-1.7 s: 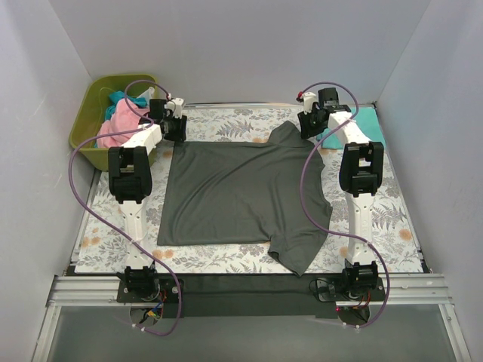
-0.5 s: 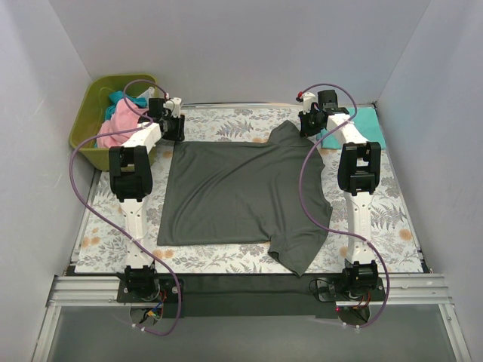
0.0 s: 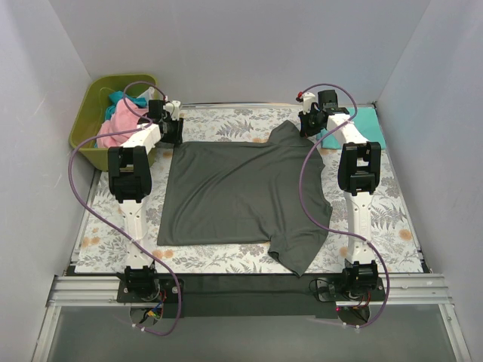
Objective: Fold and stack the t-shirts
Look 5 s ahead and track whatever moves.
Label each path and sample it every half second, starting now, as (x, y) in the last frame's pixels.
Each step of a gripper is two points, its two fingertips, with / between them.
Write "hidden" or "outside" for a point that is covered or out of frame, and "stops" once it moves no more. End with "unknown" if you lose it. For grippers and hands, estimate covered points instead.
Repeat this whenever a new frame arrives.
robot's left gripper: (174, 141)/(182, 142) (177, 141)/(178, 141) (177, 133)/(178, 133) (171, 138)/(172, 138) (168, 142)/(170, 143) (166, 151)/(168, 152) (166, 160)/(168, 161) (167, 171)/(169, 171) (164, 163)/(175, 168) (165, 150)/(179, 155) (165, 150)/(180, 156)
robot's right gripper: (301, 135)/(302, 135) (302, 134)/(302, 134) (304, 130)/(304, 129) (306, 120)/(306, 120) (306, 132)/(306, 131) (307, 139)/(307, 139) (306, 153)/(306, 153) (306, 162)/(306, 162) (306, 166)/(312, 162) (298, 143)/(306, 140) (292, 149)/(298, 148)

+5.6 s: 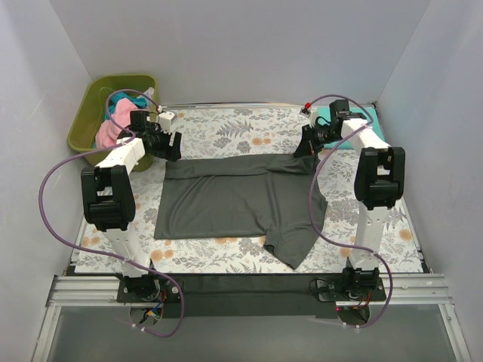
robot's left gripper: (165, 151)/(180, 156) (165, 152)/(180, 157) (165, 153)/(180, 158) (166, 153)/(180, 158) (166, 154)/(181, 158) (166, 154)/(181, 158) (201, 155)/(211, 161) (271, 167)/(279, 177) (266, 170)/(273, 178) (261, 174)/(264, 177) (246, 174)/(253, 179)
robot's right gripper: (294, 156)/(294, 156) (291, 187)/(291, 187) (291, 178)/(293, 174) (285, 170)/(286, 170) (277, 185)/(278, 184) (272, 190)/(276, 182) (287, 171)/(291, 167) (297, 170)/(300, 169) (297, 173)/(300, 172) (298, 173)/(301, 172) (294, 176)/(297, 175)

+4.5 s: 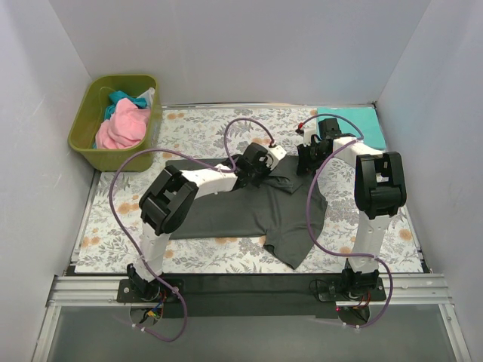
robot's left gripper: (260, 175)/(264, 178) (244, 173)/(251, 178) (234, 161)/(242, 166) (231, 164)/(238, 168) (230, 166)/(237, 170) (228, 164)/(236, 169) (227, 166)/(235, 171) (223, 168)/(232, 173) (248, 161)/(254, 167) (278, 170)/(282, 174) (241, 189)/(247, 193)
robot's right gripper: (298, 173)/(301, 172) (293, 176)/(297, 175) (284, 184)/(289, 181) (284, 187)/(293, 183) (290, 183)/(296, 180) (289, 188)/(294, 186) (282, 190)/(283, 189) (276, 198)/(281, 194) (294, 177)/(296, 176) (299, 178)/(302, 177) (301, 176)/(304, 175)

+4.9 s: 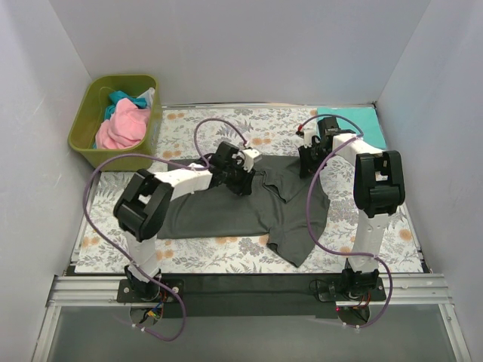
robot's left gripper: (247, 189)/(251, 193) (191, 157)/(200, 160) (172, 167)/(183, 170) (164, 168)/(178, 171) (165, 163)/(176, 166) (168, 165)/(175, 166) (168, 158)/(177, 159) (170, 161)/(180, 162) (172, 156)/(174, 156) (169, 153)/(179, 155) (176, 173)/(181, 175)
robot's right gripper: (301, 176)/(304, 175) (300, 163)/(306, 160) (296, 169)/(302, 166) (263, 165)/(268, 161) (265, 173)/(266, 172) (269, 175)/(269, 174) (270, 179)/(271, 178) (271, 183)/(272, 182) (270, 181)/(270, 180) stops

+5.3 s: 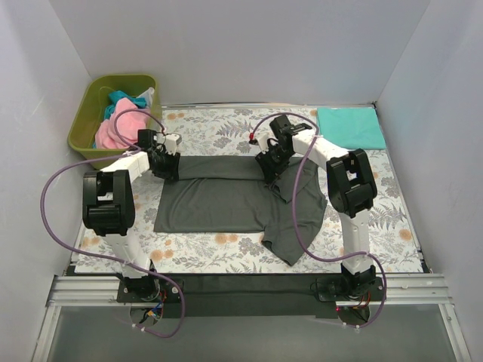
dark grey t-shirt: (245, 199) (246, 198) (246, 196) (246, 196) (246, 196) (246, 196) (246, 196) (245, 196) (245, 193) (246, 184) (245, 182)
robot's left gripper: (172, 176)/(178, 178) (172, 157)/(182, 160) (178, 167)/(187, 168) (177, 155)/(190, 159) (171, 201)/(183, 207) (165, 218)/(177, 226) (162, 226)/(169, 233) (161, 231)/(163, 232) (161, 217)/(162, 218) (161, 196)/(163, 197) (165, 188)/(166, 189)
robot's right gripper: (267, 182)/(272, 177) (297, 163)/(302, 161) (298, 164)/(303, 162) (302, 165)/(310, 158) (312, 234)/(315, 226) (314, 236)/(317, 228) (316, 230)/(316, 229) (318, 229)/(318, 229) (319, 217)/(320, 216) (314, 191)/(314, 190) (310, 180)/(311, 179)

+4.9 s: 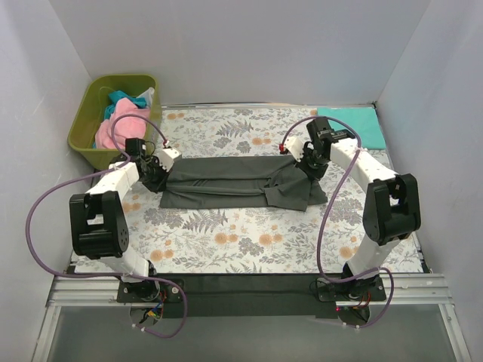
robot's left gripper: (164, 188)/(166, 189) (165, 180)/(167, 181) (166, 165)/(176, 173) (265, 182)/(268, 196) (303, 207)/(306, 219) (305, 205)/(306, 212) (303, 209)/(303, 211) (293, 169)/(294, 171) (284, 151)/(289, 162) (218, 130)/(228, 137) (177, 168)/(189, 173)
robot's right gripper: (311, 179)/(311, 179) (311, 181)/(311, 180) (311, 178)/(317, 171) (319, 180)/(321, 179) (320, 189)/(322, 188) (319, 193)/(321, 192) (321, 197)/(323, 196) (323, 198)/(325, 198) (322, 200)/(324, 199) (306, 170)/(312, 167) (286, 164)/(293, 161)

